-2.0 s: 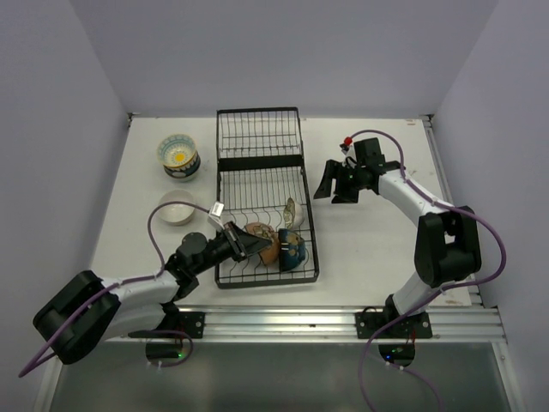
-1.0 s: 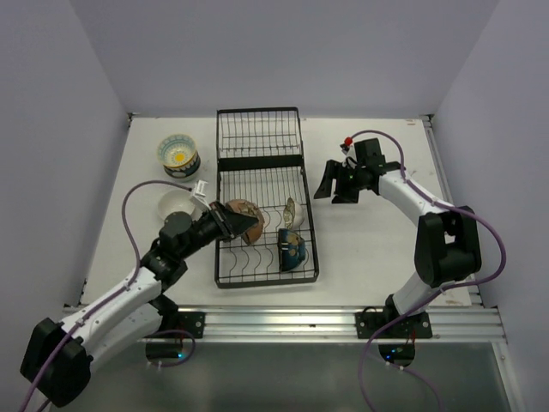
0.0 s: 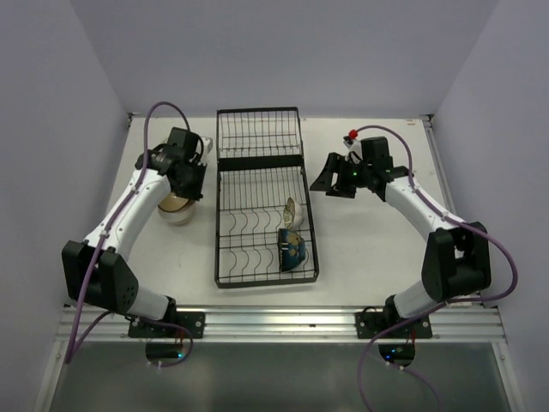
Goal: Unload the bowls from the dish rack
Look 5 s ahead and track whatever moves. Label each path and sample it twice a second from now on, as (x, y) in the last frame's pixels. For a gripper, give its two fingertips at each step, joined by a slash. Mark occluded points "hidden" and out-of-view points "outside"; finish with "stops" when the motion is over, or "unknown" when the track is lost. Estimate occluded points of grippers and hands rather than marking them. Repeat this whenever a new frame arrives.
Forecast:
robot's left gripper: (195, 198)/(199, 198) (191, 201)/(194, 202) (190, 203)/(193, 203) (187, 209)/(190, 210) (187, 208)/(191, 209) (182, 203)/(192, 206) (186, 200)/(192, 201) (188, 206)/(192, 208) (188, 197)/(202, 202) (226, 196)/(242, 198) (270, 237)/(278, 240)

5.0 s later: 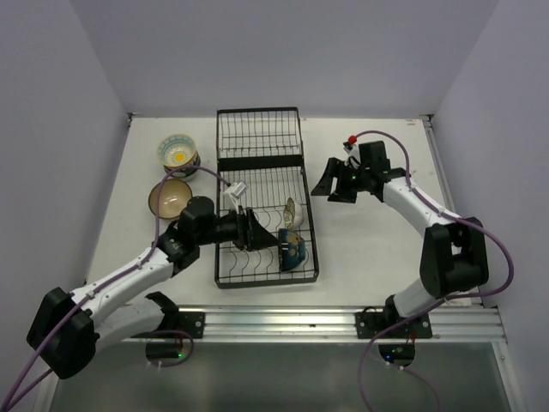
blue patterned bowl: (292, 250) (292, 250) (291, 249) (290, 249) (291, 248) (300, 242) (301, 221) hidden (174, 188) (173, 194) (171, 198)
robot's left gripper: (271, 238)/(279, 241) (284, 257)/(293, 261) (291, 257)/(295, 258) (294, 253)/(295, 253) (293, 249)/(294, 248) (303, 244)/(303, 244) (302, 217)/(303, 218) (237, 209)/(238, 210) (188, 201)/(190, 202) stops

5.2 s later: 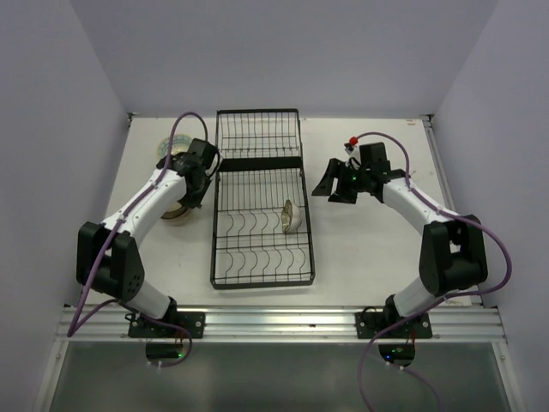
robot's left gripper: (186, 204)/(187, 205) (183, 206)/(185, 207) (182, 205)/(184, 207) (175, 201)/(184, 206) (171, 193)/(184, 199) (176, 190)/(184, 193) (184, 201)/(186, 202) (185, 201)/(186, 202) (182, 201)/(189, 203) (183, 204)/(185, 204) (182, 201)/(184, 202)

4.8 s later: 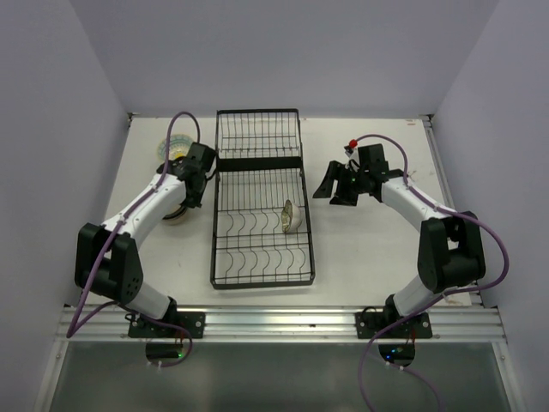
small white floral bowl: (292, 216) (292, 216) (292, 216) (292, 216) (292, 216) (292, 216) (292, 216) (293, 216) (295, 215) (294, 213) (282, 191)
robot's left gripper: (183, 203)/(184, 204) (181, 201)/(182, 201) (181, 204)/(182, 205) (179, 191)/(192, 194) (269, 192)/(278, 196) (292, 218)/(301, 223) (287, 222)/(297, 226) (296, 226)/(297, 227) (299, 227)/(299, 227) (297, 223)/(297, 223) (306, 215)/(306, 215)

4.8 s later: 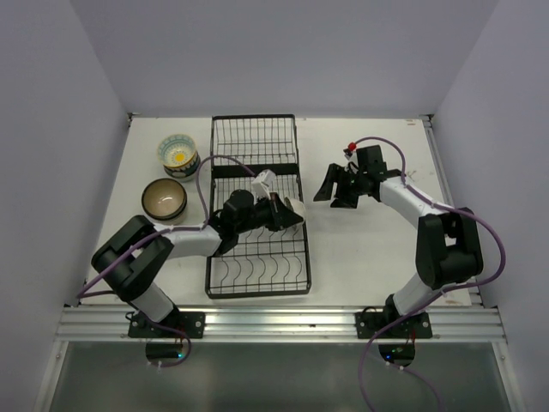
small white floral bowl: (294, 212) (265, 159) hidden (178, 148) stops
robot's left gripper: (302, 218)/(302, 218) (294, 191)/(294, 191) (199, 151)/(200, 151) (188, 150)/(189, 150) (184, 154)/(185, 154) (181, 156)/(182, 156) (180, 156)/(182, 157) (178, 154)/(184, 156) (178, 147)/(187, 150) (181, 144)/(191, 147) (183, 147)/(192, 150)

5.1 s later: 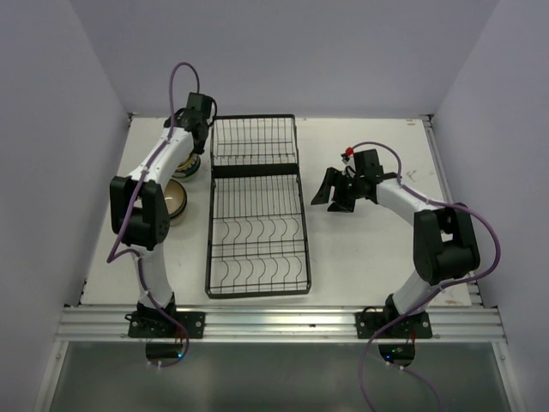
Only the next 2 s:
robot's left gripper: (183, 147)/(192, 150) (164, 119)/(185, 123) (143, 153)/(180, 152) (154, 179)/(190, 177) (149, 181)/(184, 177)
robot's right gripper: (312, 203)/(328, 209) (312, 201)/(329, 207) (324, 178)/(349, 185) (339, 170)/(367, 175) (333, 179)/(360, 183)

